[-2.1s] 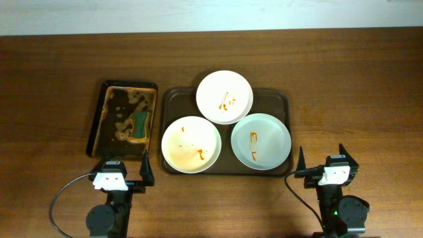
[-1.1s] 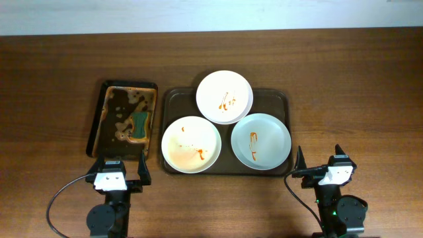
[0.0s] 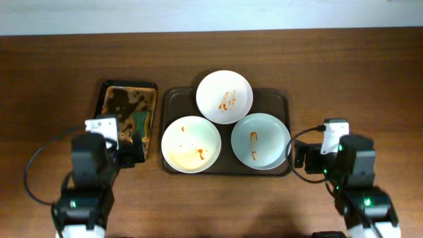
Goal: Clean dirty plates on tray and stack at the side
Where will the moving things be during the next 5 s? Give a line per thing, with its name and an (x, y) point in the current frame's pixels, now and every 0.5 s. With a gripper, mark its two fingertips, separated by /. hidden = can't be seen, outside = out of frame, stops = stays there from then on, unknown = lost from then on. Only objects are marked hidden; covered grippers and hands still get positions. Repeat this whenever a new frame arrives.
green and yellow sponge: (139, 126) (139, 126) (138, 126) (136, 119) (132, 102) (128, 84) (146, 98) (186, 134) (200, 150) (194, 144) (190, 131)
cream plate: (191, 144) (191, 144) (191, 144) (191, 144) (192, 144) (192, 145) (193, 145) (193, 146) (194, 144) (197, 139) (198, 137)
pinkish white plate: (224, 97) (224, 97) (224, 97) (224, 97) (224, 97) (224, 97) (224, 97) (224, 97) (225, 96) (230, 94) (235, 91)
robot's left gripper: (102, 138)/(139, 134) (117, 114)/(141, 112) (137, 129)/(146, 128) (131, 111)/(131, 111) (130, 110)/(130, 110) (129, 97)/(129, 97) (146, 113)/(146, 113) (199, 142)/(199, 142) (201, 155)/(201, 155) (200, 145)/(200, 145) (189, 118)/(189, 118)
robot's right gripper: (296, 142)/(330, 141) (279, 136)/(309, 133) (278, 136)/(306, 134) (229, 136)/(242, 132) (216, 155)/(226, 156) (219, 151)/(223, 151) (220, 150)/(224, 151) (220, 150)/(224, 151) (221, 150)/(224, 151) (220, 150)/(224, 150) (222, 154)/(222, 154)

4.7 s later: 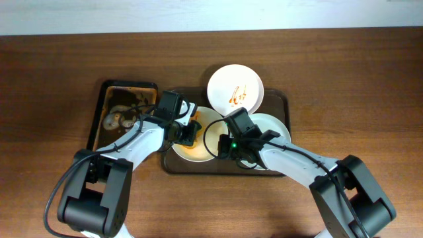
green and yellow sponge: (192, 130) (189, 131) (186, 133) (184, 135) (160, 127) (141, 124) stops
cream plate: (199, 134) (197, 138) (195, 143) (193, 147) (193, 149) (201, 138) (202, 115) (236, 104) (280, 97) (309, 91) (325, 87)
robot's left gripper: (192, 136)/(192, 136) (190, 123)/(190, 123) (194, 134)/(194, 134) (182, 134)/(184, 134) (175, 124)/(175, 124) (136, 124)/(136, 124) stops
robot's right gripper: (220, 150)/(224, 150) (222, 154)/(222, 155) (221, 154)/(222, 154) (221, 153)/(221, 153) (220, 151)/(220, 151) (227, 131)/(227, 131) (223, 108)/(223, 108) (219, 99)/(220, 99) (289, 79)/(289, 79) (359, 115)/(359, 115) (340, 91)/(341, 92)

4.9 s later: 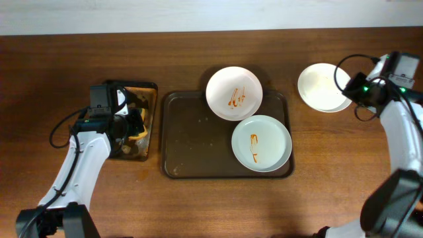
green and yellow sponge: (138, 124) (138, 124) (138, 124) (138, 124) (138, 124) (138, 124) (138, 124) (146, 125) (173, 133) (212, 150) (232, 160)
cream plate: (325, 87) (325, 87) (325, 87) (326, 95) (328, 106) stops
pale blue plate: (262, 143) (262, 143) (262, 143) (262, 143) (262, 143) (262, 143) (261, 143) (245, 149) (228, 156) (231, 154) (232, 154)
robot's left gripper: (136, 124)/(136, 124) (136, 124)/(136, 124) (136, 124)/(136, 124) (136, 124)/(136, 124) (136, 124)/(136, 124) (136, 123)/(136, 123) (136, 123)/(136, 123) (138, 123)/(138, 123) (178, 122)/(178, 122) (220, 140)/(220, 140) (234, 156)/(234, 156)
robot's right gripper: (347, 89)/(348, 89) (332, 114)/(333, 114) (337, 114)/(337, 114) (329, 110)/(329, 110) (328, 126)/(333, 128) (279, 148)/(288, 149) (285, 158)/(294, 160) (273, 158)/(273, 158) (254, 160)/(254, 160) (256, 151)/(256, 151) (259, 149)/(259, 148)

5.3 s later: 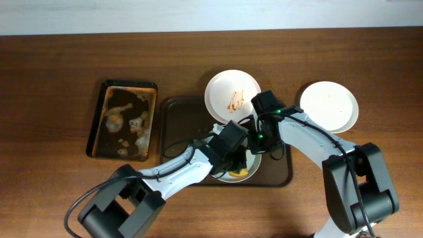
green and yellow sponge: (239, 165) (229, 158) hidden hidden (148, 126) (147, 127) (147, 127) (147, 127) (147, 127) (156, 124) (174, 118)
pale blue plate: (232, 153) (232, 154) (233, 154) (240, 147) (251, 132) (249, 116) (273, 106) (325, 101) stops
pinkish white plate: (233, 97) (233, 97) (233, 97) (233, 97) (233, 97) (233, 97) (233, 97) (233, 97) (233, 97) (231, 107) (229, 125)
robot's left gripper: (240, 162)/(240, 162) (227, 153)/(227, 153) (210, 143)/(210, 143) (176, 124)/(176, 124) (149, 123)/(149, 123) (142, 123)/(142, 123) (142, 124)/(142, 124) (142, 124)/(142, 124) (142, 124)/(142, 124) (144, 123)/(144, 123) (164, 121)/(164, 121)
robot's right gripper: (259, 148)/(259, 148) (259, 148)/(259, 148) (261, 150)/(261, 150) (262, 150)/(263, 150) (282, 124)/(282, 124) (265, 114)/(265, 114) (315, 104)/(315, 104) (357, 111)/(359, 113) (279, 95)/(292, 97) (255, 108)/(260, 108) (254, 129)/(255, 129)

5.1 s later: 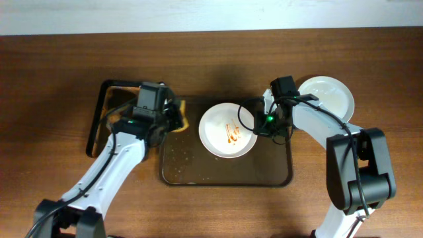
green and yellow sponge: (179, 116) (222, 123) (234, 129) (234, 132) (233, 134) (232, 136) (229, 136) (201, 131) (173, 126) (135, 125) (126, 121)
pinkish white plate: (228, 130) (228, 130) (229, 131) (229, 131) (229, 132) (229, 132) (228, 132) (227, 133) (232, 127) (250, 107) (237, 99)
robot's left gripper: (179, 115)/(179, 115) (225, 124)/(225, 124) (233, 129)/(233, 129) (240, 134)/(240, 134) (225, 138)/(225, 138) (220, 131)/(220, 131) (227, 130)/(227, 130) (200, 128)/(200, 128) (169, 125)/(169, 125) (130, 123)/(130, 123) (123, 120)/(123, 120)
robot's right gripper: (255, 132)/(255, 132) (255, 132)/(255, 132) (255, 132)/(255, 132) (255, 132)/(255, 132) (255, 133)/(255, 133) (255, 133)/(255, 133) (255, 133)/(255, 133) (254, 134)/(254, 134) (257, 129)/(257, 129) (280, 102)/(280, 102) (262, 96)/(263, 96)

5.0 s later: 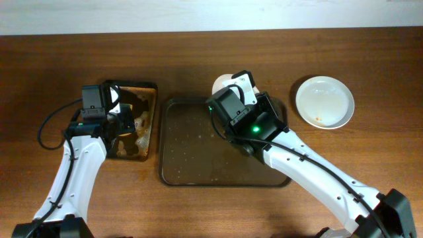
green and yellow sponge: (126, 121) (126, 120) (126, 116) (130, 115) (133, 120) stops
pinkish white plate: (237, 99) (252, 95) (305, 98) (325, 101) stops
robot's left gripper: (123, 120)/(123, 120) (123, 119)/(123, 119) (122, 112)/(122, 112) (125, 113)/(125, 113) (120, 117)/(143, 120) (116, 132)/(147, 128) (106, 143)/(143, 143) stops
robot's right gripper: (262, 96)/(263, 96) (285, 93)/(285, 93) (354, 105)/(354, 105) (328, 108)/(341, 116) (316, 112)/(329, 120) (286, 116)/(314, 119) (306, 136)/(342, 136) (309, 141)/(346, 141) (319, 132)/(360, 130) (300, 143)/(337, 138) (294, 149)/(329, 145)

